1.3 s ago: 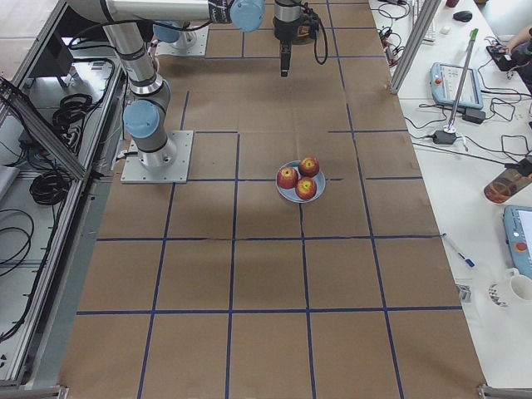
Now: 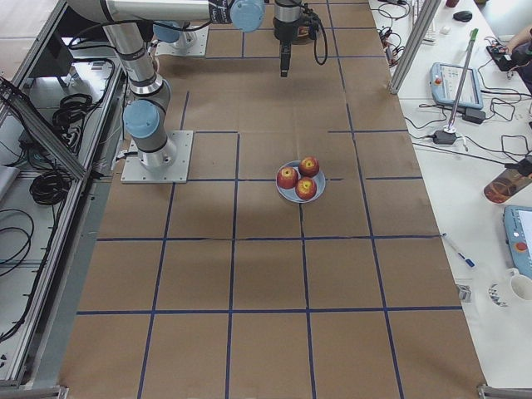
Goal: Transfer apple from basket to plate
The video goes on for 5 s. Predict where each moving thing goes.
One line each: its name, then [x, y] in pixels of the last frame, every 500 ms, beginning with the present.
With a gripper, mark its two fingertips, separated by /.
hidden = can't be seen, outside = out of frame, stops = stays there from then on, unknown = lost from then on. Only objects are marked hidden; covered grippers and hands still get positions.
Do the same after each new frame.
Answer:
red-yellow apple: hidden hidden hidden hidden hidden hidden hidden hidden [302, 37] [300, 58] [298, 74]
robot's left gripper: outside/[268, 5] outside/[266, 5] [277, 3]/[270, 11] [288, 14]/[278, 21] [296, 17]/[286, 23] [298, 23]/[288, 29] [298, 26]/[290, 31] [303, 22]/[298, 26] [305, 34]/[301, 39] [298, 59]/[296, 65] [295, 74]/[293, 80]

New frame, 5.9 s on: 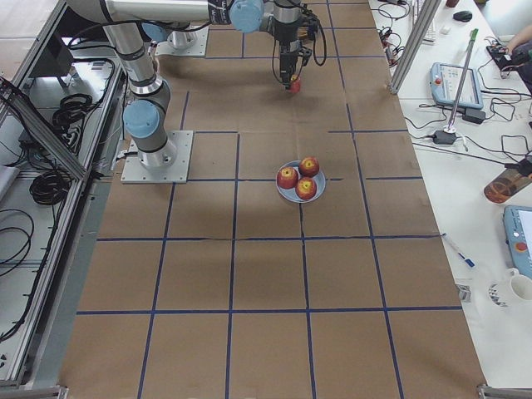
robot's left gripper: [291, 84]/[288, 89] [291, 84]/[287, 91] [294, 72]/[289, 83] [295, 27]/[289, 37] outside/[272, 3] outside/[267, 2] stops
robot's right gripper: [284, 60]/[283, 77] [283, 60]/[283, 77] [283, 61]/[283, 77] [283, 61]/[283, 78] [285, 60]/[285, 77] [289, 54]/[288, 70] [295, 48]/[293, 61] [297, 61]/[295, 73] [295, 78]/[294, 90] [294, 85]/[293, 95] [297, 83]/[296, 90]

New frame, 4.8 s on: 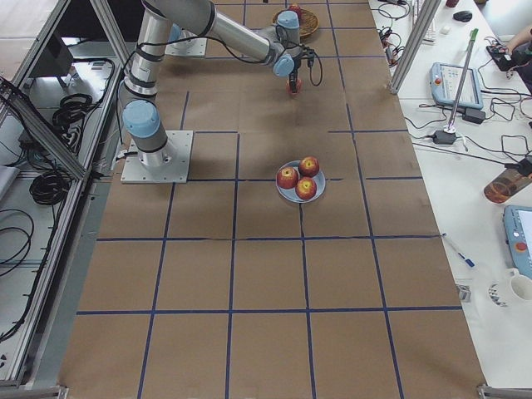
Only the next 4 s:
red-yellow apple: [293, 86] [299, 86] [304, 98] [302, 133] [303, 156] [302, 160] [302, 164] stops
robot's right gripper: [296, 86]/[295, 94] [301, 75]/[300, 83] [306, 97]/[306, 106] [301, 135]/[302, 145] [303, 155]/[304, 166] [303, 165]/[304, 176] [304, 164]/[305, 178] [313, 150]/[315, 170] [309, 108]/[310, 127]

